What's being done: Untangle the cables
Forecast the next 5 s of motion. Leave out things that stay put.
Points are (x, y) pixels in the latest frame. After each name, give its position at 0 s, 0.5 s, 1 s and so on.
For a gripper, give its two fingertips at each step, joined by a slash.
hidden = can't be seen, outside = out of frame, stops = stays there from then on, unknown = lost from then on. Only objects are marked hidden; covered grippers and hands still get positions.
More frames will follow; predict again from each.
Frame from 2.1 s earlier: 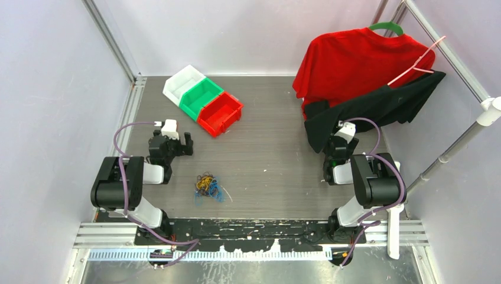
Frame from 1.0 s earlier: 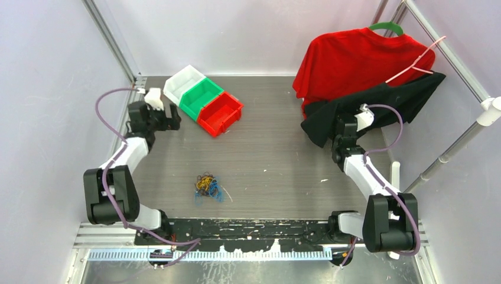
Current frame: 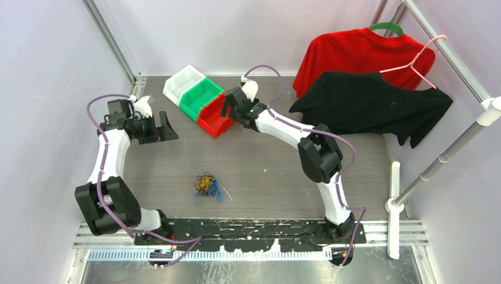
row of white, green and red bins: (203, 100) (203, 100) (203, 101) (217, 112) (227, 113) stops
tangled bundle of cables: (208, 187) (208, 187) (208, 187) (208, 187) (208, 187) (208, 187) (209, 185) (216, 170) (220, 167) stops
blue cable: (210, 190) (210, 190) (210, 190) (210, 190) (210, 190) (210, 190) (211, 188) (218, 174) (222, 172) stops
yellow cable: (205, 184) (205, 184) (205, 184) (205, 184) (205, 184) (205, 184) (206, 182) (212, 165) (216, 163) stops
robot's left gripper: (159, 139)/(177, 136) (161, 140)/(179, 137) (160, 138)/(178, 135) (160, 138)/(178, 135) (162, 141)/(180, 141) (164, 146)/(181, 147) (164, 146)/(181, 147) (165, 145)/(181, 147) (172, 150)/(187, 153) (176, 152)/(190, 156) (179, 153)/(191, 157)
robot's right gripper: (226, 111)/(244, 116) (228, 114)/(243, 117) (232, 114)/(238, 115) (257, 111)/(259, 112) (269, 110)/(272, 110) (240, 131)/(258, 125) (209, 187)/(221, 174) (220, 170)/(222, 169) (224, 168)/(235, 161) (228, 163)/(236, 159) (230, 179)/(238, 175)

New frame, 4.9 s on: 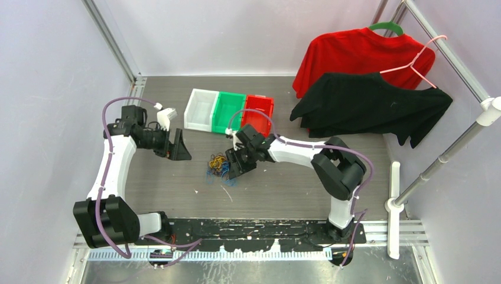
tangled bundle of cables: (220, 167) (219, 166) (219, 165) (217, 165) (217, 165) (217, 165) (216, 165) (214, 166) (214, 166) (212, 166) (208, 171)
blue cable: (222, 171) (222, 168) (219, 162) (209, 152) (208, 149) (207, 142) (206, 145) (205, 143) (204, 142) (197, 138) (194, 132)
yellow cable: (217, 162) (216, 162) (216, 162) (215, 164) (215, 164) (215, 164) (215, 164) (214, 164) (213, 164) (211, 165) (209, 171)
robot's left gripper: (178, 153)/(191, 157) (179, 153)/(192, 157) (187, 150)/(199, 158) (192, 147)/(202, 155) (198, 143)/(203, 147) (202, 145)/(202, 145) (201, 144)/(201, 144) (200, 142)/(201, 142) (200, 141)/(200, 141) (192, 136)/(193, 136) (190, 123)/(190, 123)
robot's right gripper: (230, 178)/(238, 174) (233, 173)/(233, 173) (219, 151)/(219, 151) (205, 139)/(205, 139) (197, 135)/(197, 135) (200, 130)/(200, 130) (209, 142)/(221, 138) (205, 144)/(213, 139) (205, 141)/(205, 141) (220, 136)/(227, 132) (197, 165)/(211, 153)

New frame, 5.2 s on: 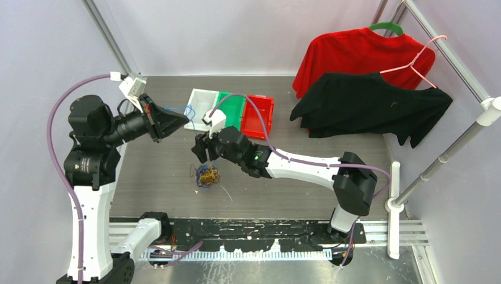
blue cable: (193, 128) (177, 109) (161, 88) (184, 101) (195, 106) (200, 101) (201, 108) (201, 113) (202, 112) (202, 112) hidden
robot's left gripper: (188, 117)/(188, 118) (174, 85)/(174, 86) (150, 59)/(151, 59) (178, 87)/(178, 87) (191, 93)/(191, 93) (197, 78)/(197, 78) (203, 86)/(204, 87) (198, 107)/(200, 107) (189, 99)/(200, 106) (199, 153)/(205, 158) (218, 158)/(222, 163)
robot's right gripper: (193, 149)/(205, 140) (202, 156)/(212, 149) (218, 169)/(233, 159) (229, 137)/(251, 128) (241, 125)/(262, 122) (240, 122)/(261, 121) (245, 125)/(266, 124) (245, 124)/(265, 124) (245, 124)/(265, 124) (240, 139)/(258, 137) (246, 144)/(260, 143)

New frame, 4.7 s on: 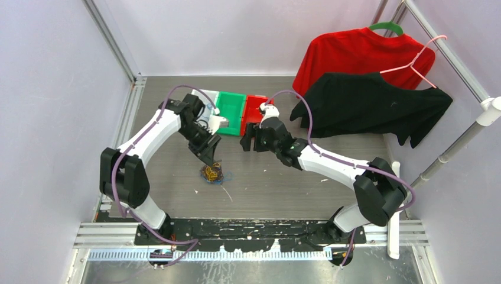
tangled bundle of cables: (212, 172) (212, 172) (212, 172) (213, 172) (218, 163) (218, 155) (220, 158) (221, 161) (213, 159) (218, 148) (222, 151)
yellow cable: (211, 170) (211, 170) (211, 170) (212, 170) (217, 163) (216, 155) (219, 158) (222, 161) (214, 157) (218, 148) (221, 146)
robot's left gripper: (207, 160)/(212, 165) (221, 160)/(224, 164) (220, 162)/(223, 166) (218, 164)/(218, 164) (217, 150)/(217, 150) (216, 144)/(216, 145) (216, 145)/(216, 145) (216, 145)/(216, 145) (216, 143)/(217, 144) (219, 142)/(219, 143) (224, 136)/(224, 137)
robot's right gripper: (242, 142)/(258, 140) (249, 146)/(264, 144) (252, 145)/(265, 145) (254, 144)/(264, 144) (241, 144)/(259, 142) (218, 151)/(235, 141) (218, 146)/(235, 137) (222, 149)/(239, 140) (214, 145)/(231, 136) (212, 138)/(229, 131) (210, 136)/(226, 130)

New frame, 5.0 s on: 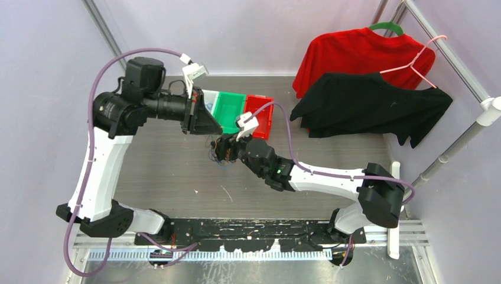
tangled bundle of cables: (222, 151) (192, 207) (224, 139) (212, 192) (216, 167) (221, 165) (221, 173) (213, 167) (219, 164) (228, 165) (219, 151)
yellow cable: (221, 146) (196, 143) (220, 126) (213, 148) (216, 138) (220, 138) (220, 140) (216, 132) (207, 111) (192, 95) (164, 83)
robot's left gripper: (223, 130)/(223, 131) (206, 107)/(206, 107) (210, 120)/(211, 120) (214, 117)/(214, 117) (214, 117)/(214, 117) (215, 116)/(215, 116) (218, 110)/(218, 111) (217, 101)/(217, 101) (202, 87)/(203, 88) (174, 59)/(175, 60) (132, 30)/(133, 30)
robot's right gripper: (213, 141)/(229, 134) (232, 162)/(247, 155) (228, 144)/(247, 133) (205, 147)/(219, 134) (216, 139)/(232, 131) (211, 143)/(224, 133) (197, 145)/(206, 136) (193, 146)/(199, 141) (207, 152)/(216, 146) (220, 163)/(233, 155) (231, 172)/(243, 164)

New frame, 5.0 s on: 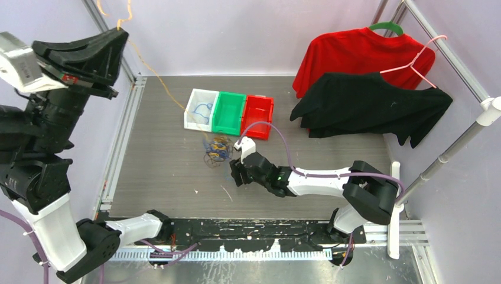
tangled bundle of cables: (218, 150) (207, 185) (203, 178) (200, 167) (209, 193) (214, 197) (206, 174) (205, 171) (211, 176) (221, 180) (232, 184)
yellow cable: (161, 82) (165, 99) (172, 100) (174, 100) (178, 107) (180, 110) (179, 103) (183, 105) (185, 105) (175, 91) (117, 47)
robot's left gripper: (127, 26)/(128, 27) (141, 46)/(142, 47) (165, 62)/(166, 62) (168, 65)/(169, 66) (170, 63)/(171, 64) (172, 65)/(173, 66) (173, 67)/(174, 68) (178, 70)/(178, 71) (176, 68)/(177, 69) (161, 51)/(162, 52) outside
robot's right gripper: (233, 173)/(244, 165) (231, 165)/(243, 158) (208, 173)/(217, 164) (203, 165)/(212, 157) (203, 169)/(209, 163) (207, 175)/(212, 170) (216, 167)/(228, 158) (202, 169)/(214, 159) (204, 168)/(209, 164) (216, 169)/(221, 166) (238, 179)/(243, 174)

